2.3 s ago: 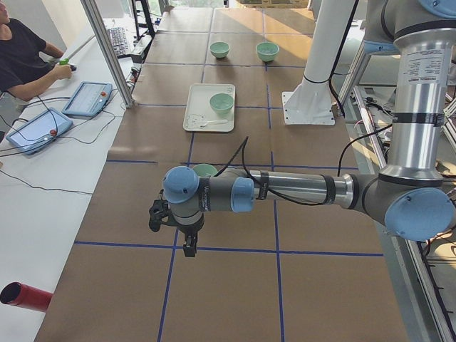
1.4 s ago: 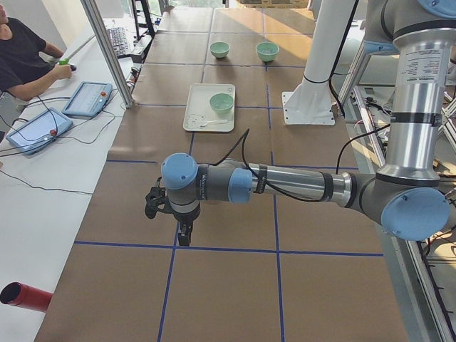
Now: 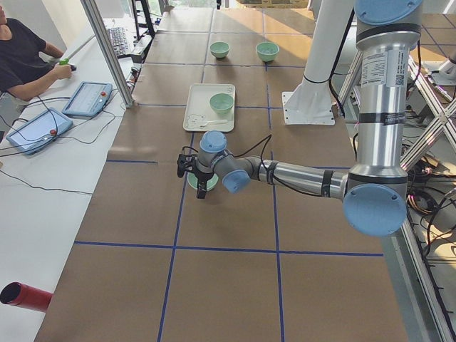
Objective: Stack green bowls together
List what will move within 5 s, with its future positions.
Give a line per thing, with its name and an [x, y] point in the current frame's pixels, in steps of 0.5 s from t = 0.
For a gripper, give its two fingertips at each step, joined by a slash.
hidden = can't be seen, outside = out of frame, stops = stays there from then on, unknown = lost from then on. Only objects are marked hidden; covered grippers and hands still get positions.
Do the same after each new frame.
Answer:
green bowl: [203, 177] [204, 178] [205, 178] [204, 175] [192, 150] [180, 125] [183, 112] [190, 101] [198, 96] [207, 97] [216, 97]
green bowl: [219, 50] [219, 50] [219, 50] [219, 50] [219, 50] [219, 50] [219, 50] [219, 50] [217, 49] [213, 47] [209, 45]
robot's left gripper: [199, 196]/[200, 177] [203, 200]/[204, 182] [206, 199]/[206, 187] [208, 191]/[208, 189] [198, 170]/[198, 169] [186, 138]/[186, 137] [186, 119]/[186, 118] [198, 109]/[197, 109] [205, 103]/[205, 103] [216, 104]/[216, 103] [224, 106]/[224, 105]
robot's right gripper: [219, 12]/[220, 8] [219, 13]/[220, 9] [219, 14]/[220, 10] [217, 18]/[219, 14] [216, 29]/[218, 25] [217, 44]/[219, 39] [220, 49]/[221, 44] [221, 49]/[221, 49] [219, 48]/[219, 48] [213, 44]/[213, 44] [211, 43]/[211, 43]

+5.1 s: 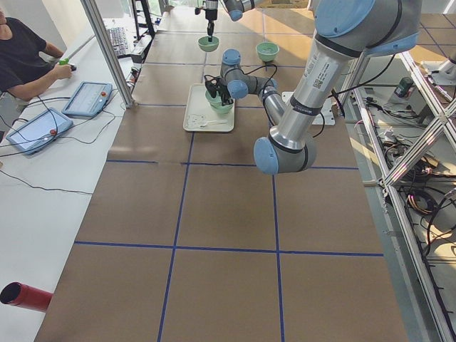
green bowl: [208, 44] [207, 44] [205, 46] [203, 47] hidden hidden hidden [222, 94] stops
robot's left gripper: [225, 106]/[225, 105] [226, 106]/[225, 103] [225, 110]/[218, 97] [210, 109]/[206, 95] [195, 116]/[193, 101] [184, 125]/[186, 111] [176, 138]/[180, 123] [175, 146]/[180, 130] [171, 153]/[176, 137] [167, 169]/[175, 152] [165, 201]/[176, 182]
robot's right gripper: [210, 43]/[210, 43] [210, 43]/[210, 43] [207, 44]/[207, 43] [207, 50]/[207, 50] [212, 66]/[212, 65] [217, 79]/[217, 79] [222, 86]/[222, 86] [221, 89]/[222, 88] [219, 85]/[221, 80] [218, 61]/[218, 54] [215, 36]/[213, 29]

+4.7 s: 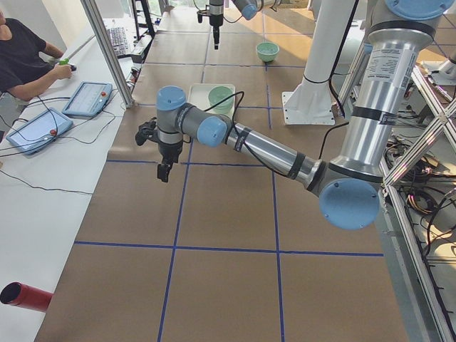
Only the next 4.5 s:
robot's left gripper: [165, 182]/[175, 164] [166, 211]/[178, 191] [175, 229]/[185, 207] [187, 247]/[196, 223] [195, 251]/[203, 226] stops
robot's right gripper: [217, 50]/[216, 43] [215, 26]/[213, 19] [220, 10]/[217, 5] stops

